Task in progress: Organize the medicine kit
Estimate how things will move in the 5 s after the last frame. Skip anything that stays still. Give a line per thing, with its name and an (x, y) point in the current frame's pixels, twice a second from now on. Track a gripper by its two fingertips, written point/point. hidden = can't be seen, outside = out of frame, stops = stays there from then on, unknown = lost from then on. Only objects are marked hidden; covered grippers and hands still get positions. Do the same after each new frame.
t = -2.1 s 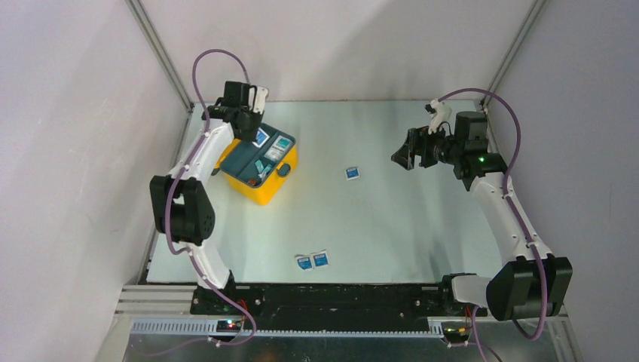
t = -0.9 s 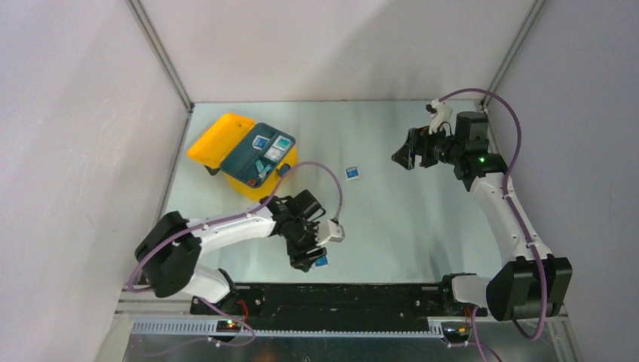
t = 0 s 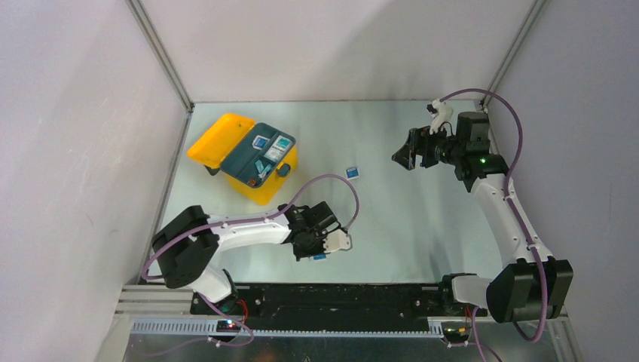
blue and white sachet: (318, 256) hidden hidden hidden hidden (248, 152) hidden hidden hidden hidden hidden
blue and white sachet: (351, 173) (351, 173) (351, 173) (351, 173) (351, 173) (351, 173) (351, 173) (347, 173) (346, 166) (333, 160) (328, 161)
robot's left gripper: (306, 254)/(306, 254) (292, 198)/(292, 198) (241, 146)/(241, 146) (249, 149)/(250, 149) (240, 147)/(249, 155) (238, 133)/(253, 141) (258, 160)/(272, 169) (263, 165)/(276, 173) (286, 169)/(298, 176) (312, 165)/(321, 171) (324, 165)/(326, 166)
robot's right gripper: (393, 156)/(412, 150) (393, 156)/(412, 150) (393, 156)/(412, 150) (394, 156)/(412, 150) (381, 160)/(399, 155) (361, 161)/(374, 158) (356, 169)/(366, 170) (352, 176)/(355, 177) (352, 174)/(352, 174) (342, 162)/(342, 162) (335, 167)/(335, 167)

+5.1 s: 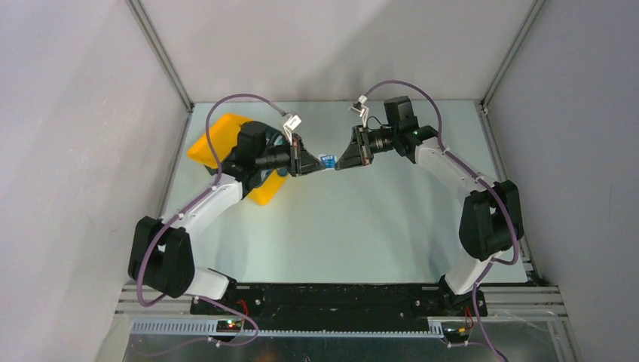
yellow medicine kit box: (246, 158) (246, 158) (246, 158) (246, 158) (246, 158) (246, 158) (246, 158) (246, 154) (246, 148) (265, 147) (282, 152)
blue and white sachet: hidden hidden (260, 142) (260, 142) (260, 142) (260, 142) (260, 142) (260, 141) (264, 142) (276, 140) hidden
blue and white sachet: hidden hidden (247, 153) (247, 153) (247, 153) (247, 153) (247, 153) (247, 152) (251, 153) (266, 151) hidden
blue and white sachet: hidden hidden (248, 152) (248, 152) (248, 152) (248, 152) (248, 152) (248, 151) (252, 152) (267, 150) hidden
blue and white sachet: (327, 162) hidden hidden (254, 146) (256, 145) (256, 145) (256, 145) (256, 144) (260, 145) (273, 143) hidden
robot's left gripper: (325, 166)/(325, 166) (286, 152)/(286, 152) (231, 167)/(231, 167) (230, 165)/(237, 169) (204, 159)/(221, 162) (226, 179)/(240, 175) (208, 172)/(222, 156) (212, 163)/(218, 147) (212, 152)/(214, 148) (232, 145)/(246, 145) (254, 160)/(270, 170)
robot's right gripper: (335, 167)/(335, 167) (346, 166)/(348, 165) (344, 172)/(346, 171) (345, 174)/(347, 173) (339, 182)/(342, 181) (324, 200)/(327, 197) stops

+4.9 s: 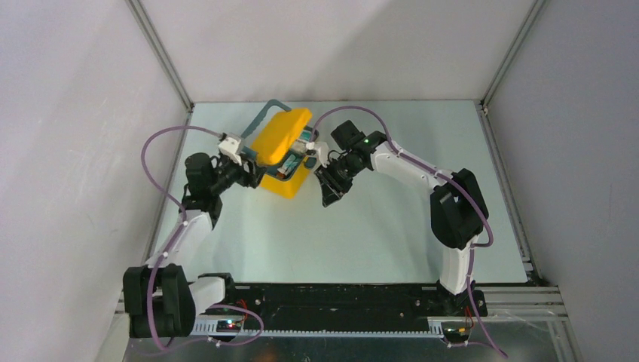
yellow medicine kit box: (282, 152) (286, 155) (284, 155) (286, 155) (292, 160) (293, 160) (295, 160) stops
robot's left gripper: (251, 156)/(268, 165) (253, 165)/(270, 177) (245, 140)/(263, 138) (258, 146)/(272, 139) (259, 147)/(277, 145) (267, 150)/(281, 145) (273, 148)/(281, 144) (275, 146)/(282, 143) stops
robot's right gripper: (324, 204)/(328, 200) (332, 189)/(337, 186) (329, 165)/(336, 175) (350, 137)/(362, 145) (347, 152)/(352, 160) (325, 153)/(327, 164) (322, 148)/(321, 159) (329, 146)/(328, 156) (326, 151)/(327, 160) (337, 151)/(339, 160) (323, 159)/(323, 169)

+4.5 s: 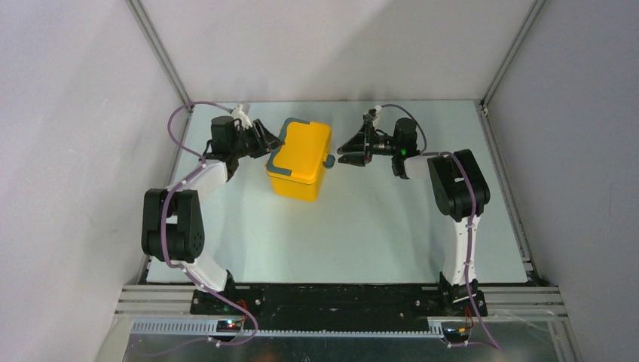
robot's left gripper: (277, 145)/(284, 142) (278, 145)/(285, 143) (280, 145)/(287, 143) (281, 144)/(287, 142) (285, 145)/(292, 144) (292, 139)/(301, 139) (316, 149)/(320, 149) stops
robot's right gripper: (337, 151)/(338, 160) (324, 158)/(325, 168) (326, 157)/(324, 166) (327, 158)/(325, 166) (330, 162)/(330, 169) (331, 161)/(332, 169) (336, 161)/(338, 169) stops

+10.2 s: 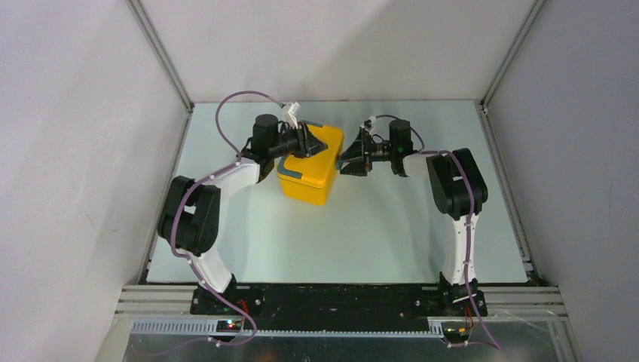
robot's right gripper: (338, 160)/(340, 171) (344, 160)/(346, 163) (340, 167)/(340, 167) (353, 160)/(354, 162) (343, 176)/(345, 180) (335, 170)/(337, 174) (341, 165)/(342, 167) (338, 161)/(341, 166) stops

